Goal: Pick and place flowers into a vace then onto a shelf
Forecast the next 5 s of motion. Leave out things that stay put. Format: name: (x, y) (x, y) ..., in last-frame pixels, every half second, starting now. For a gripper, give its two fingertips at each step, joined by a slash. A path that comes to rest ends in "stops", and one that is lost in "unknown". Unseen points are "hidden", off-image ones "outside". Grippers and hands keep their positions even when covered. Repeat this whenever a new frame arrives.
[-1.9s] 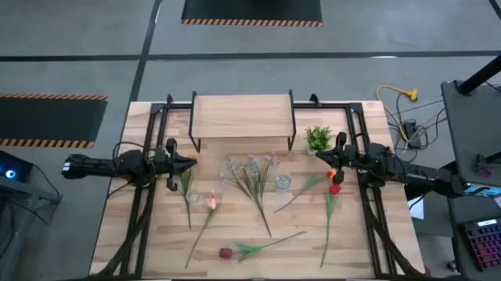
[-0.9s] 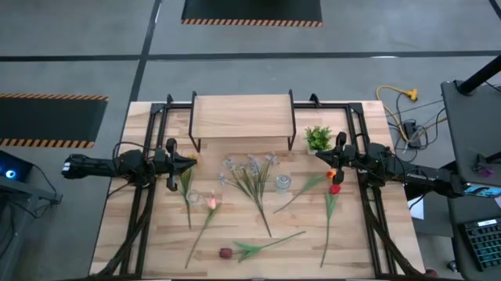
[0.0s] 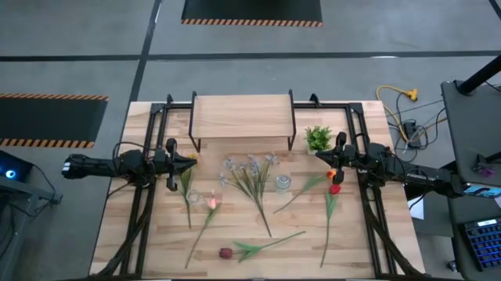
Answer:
robot's right gripper: (315, 154)/(315, 154) (315, 154)/(315, 154) (315, 154)/(315, 154) (315, 154)/(315, 154) (316, 154)/(316, 154) (327, 147)/(326, 142) (327, 146)/(328, 142) (315, 163)/(317, 160) (316, 185)/(321, 182) (330, 194)/(336, 191) (328, 203)/(339, 200)

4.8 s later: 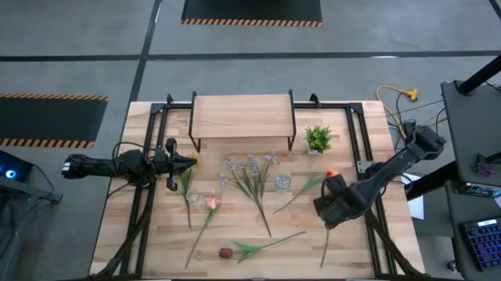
red tulip: (330, 218) (330, 218) (330, 218) (328, 218) (333, 216) (309, 199) (302, 172) (301, 145) (280, 164) (272, 165) (270, 162)
robot's right gripper: (329, 202)/(338, 199) (325, 206)/(337, 202) (323, 208)/(334, 205) (326, 208)/(331, 207) (326, 207)/(327, 207) (300, 194)/(300, 194) (299, 164)/(299, 163) (298, 143)/(298, 143) (277, 163)/(277, 163) (265, 162)/(265, 161) (265, 152)/(265, 152)

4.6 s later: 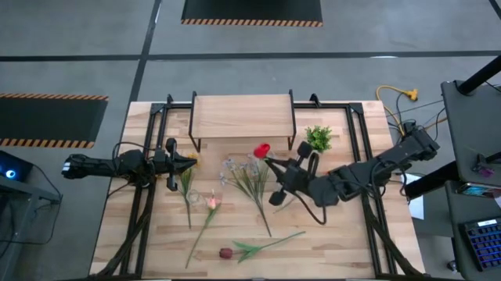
robot's right gripper: (265, 158)/(265, 157) (265, 153)/(265, 153) (266, 159)/(266, 159) (268, 163)/(269, 163) (269, 167)/(271, 164) (279, 175)/(285, 165) (292, 179)/(297, 175) (308, 181)/(315, 179) (308, 184)/(318, 182) (306, 179)/(319, 180) (309, 182)/(322, 183)

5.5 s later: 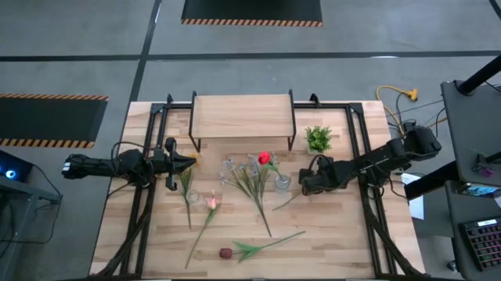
orange-yellow tulip: (306, 187) (312, 195) (317, 202) (321, 206) (317, 204) (307, 198) (297, 181) (287, 162) (284, 157) (284, 161) (284, 166)
robot's right gripper: (310, 178)/(322, 180) (312, 186)/(319, 185) (317, 192)/(321, 191) (317, 192)/(317, 192) (303, 187)/(303, 187) (292, 189)/(292, 189) (282, 170)/(282, 169) (279, 155)/(279, 155) (279, 154)/(279, 154) (278, 159)/(278, 159) (279, 167)/(279, 167)

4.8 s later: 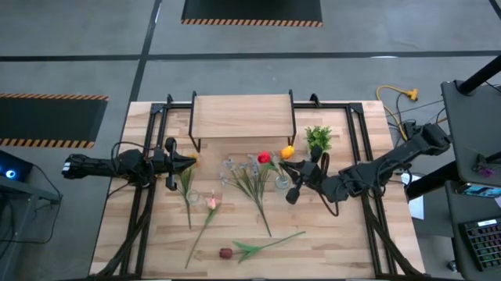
orange-yellow tulip: (284, 165) (284, 167) (285, 171) (280, 177) (275, 180) (270, 183) stops
robot's right gripper: (279, 163)/(279, 163) (279, 167)/(279, 167) (279, 173)/(284, 164) (296, 184)/(300, 172) (299, 206)/(301, 194) (284, 229)/(286, 216) (273, 241)/(277, 227) (268, 250)/(271, 238) (252, 254)/(252, 242) stops

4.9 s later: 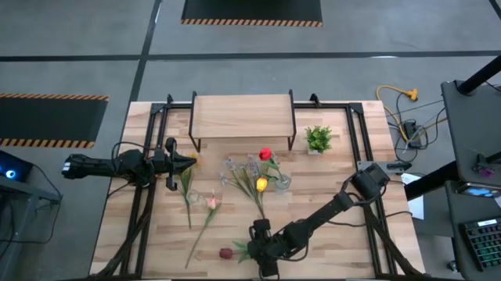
dark burgundy tulip: (258, 247) (255, 244) (262, 234) (285, 210) (292, 172) (286, 156) (280, 158) (274, 163) (276, 166) stops
robot's right gripper: (253, 255)/(252, 244) (252, 247)/(252, 247) (255, 235)/(255, 234) (274, 208)/(274, 208) (287, 167)/(288, 167) (281, 155)/(281, 155) (273, 159)/(273, 159) (270, 164)/(270, 164) (275, 170)/(275, 169) (276, 170)/(277, 168) (285, 182)/(291, 171)

